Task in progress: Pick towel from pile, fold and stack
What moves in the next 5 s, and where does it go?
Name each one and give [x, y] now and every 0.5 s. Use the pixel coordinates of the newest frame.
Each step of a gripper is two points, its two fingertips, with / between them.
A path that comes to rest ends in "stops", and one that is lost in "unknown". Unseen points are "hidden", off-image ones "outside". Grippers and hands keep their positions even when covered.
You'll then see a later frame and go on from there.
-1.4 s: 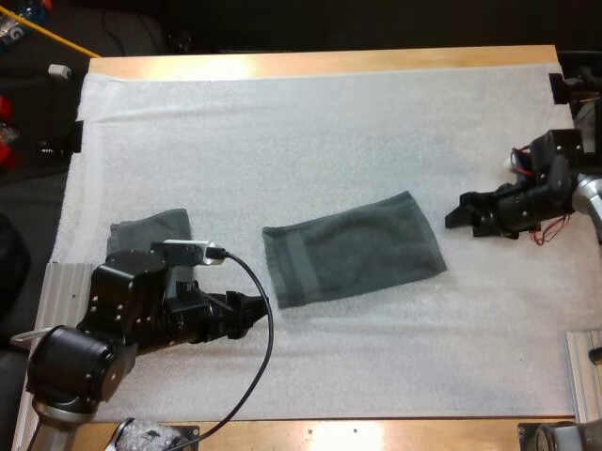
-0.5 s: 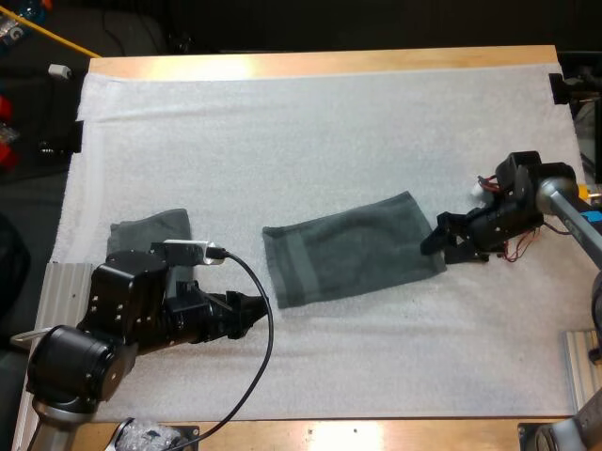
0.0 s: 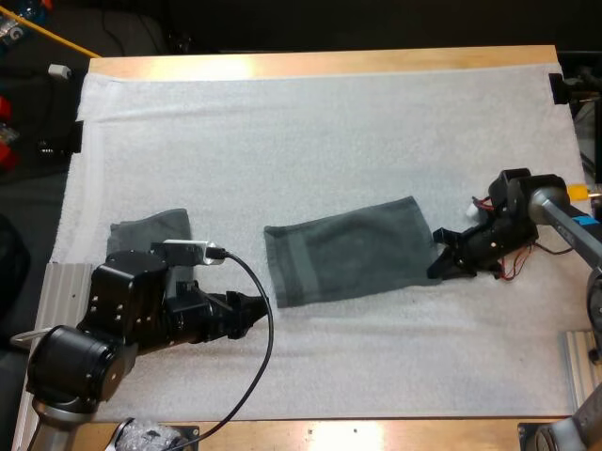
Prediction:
dark grey towel: [353, 254] [373, 263] [394, 272] [403, 278] [393, 277] [384, 276] stops
robot's left gripper: [231, 301]/[268, 296] [231, 301]/[268, 296] [231, 303]/[269, 297] [231, 302]/[269, 298] [230, 305]/[268, 302] [230, 305]/[268, 302] [230, 305]/[268, 302] [230, 304]/[268, 303] [230, 304]/[268, 303] [230, 304]/[269, 304] [262, 292]/[293, 290]
robot's right gripper: [436, 273]/[437, 274] [501, 283]/[501, 283] [502, 269]/[503, 269] [408, 289]/[409, 288] [374, 294]/[374, 293] [352, 303]/[369, 293] [325, 304]/[355, 291] [331, 296]/[363, 281] [382, 283]/[418, 262] [449, 317]/[488, 293] [459, 319]/[500, 295]

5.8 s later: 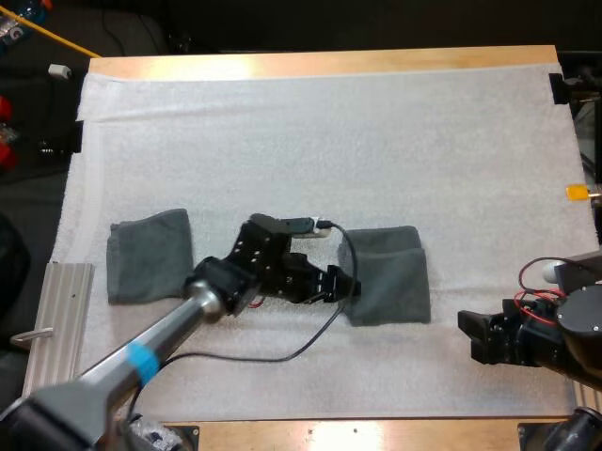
dark grey towel: [384, 276] [384, 276] [391, 276] [388, 277] [325, 262] [213, 236] [164, 237] [154, 240] [153, 244] stops
robot's left gripper: [337, 287]/[367, 280] [347, 293]/[375, 278] [378, 297]/[409, 281] [400, 295]/[402, 294] [329, 257]/[331, 257] [209, 235]/[212, 236] [154, 234]/[156, 233] [134, 237]/[145, 235] [99, 241]/[141, 235] [135, 254]/[172, 245] [147, 255]/[183, 244]
robot's right gripper: [460, 319]/[500, 295] [460, 319]/[500, 295] [460, 319]/[500, 295] [460, 319]/[500, 295] [460, 319]/[500, 295] [460, 319]/[500, 295] [460, 319]/[500, 295] [458, 321]/[498, 297] [429, 326]/[460, 296] [418, 324]/[445, 291] [418, 324]/[445, 291]

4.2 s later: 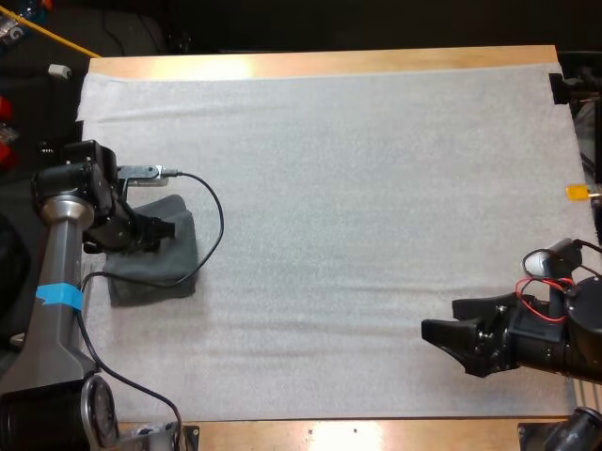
robot's left gripper: [120, 238]/[159, 230] [143, 270]/[179, 261] [134, 217]/[171, 206] [145, 191]/[185, 185] [164, 203]/[206, 204] [163, 209]/[205, 210] [141, 225]/[188, 231] [126, 291]/[176, 300] [124, 374]/[174, 386] [126, 396]/[176, 410] [124, 354]/[175, 368]
robot's right gripper: [421, 327]/[449, 295] [418, 324]/[445, 291] [418, 324]/[445, 291] [421, 287]/[459, 260] [422, 230]/[461, 210] [529, 194]/[575, 188] [574, 216]/outside [595, 293]/outside [596, 356]/outside [592, 362]/outside [592, 330]/outside

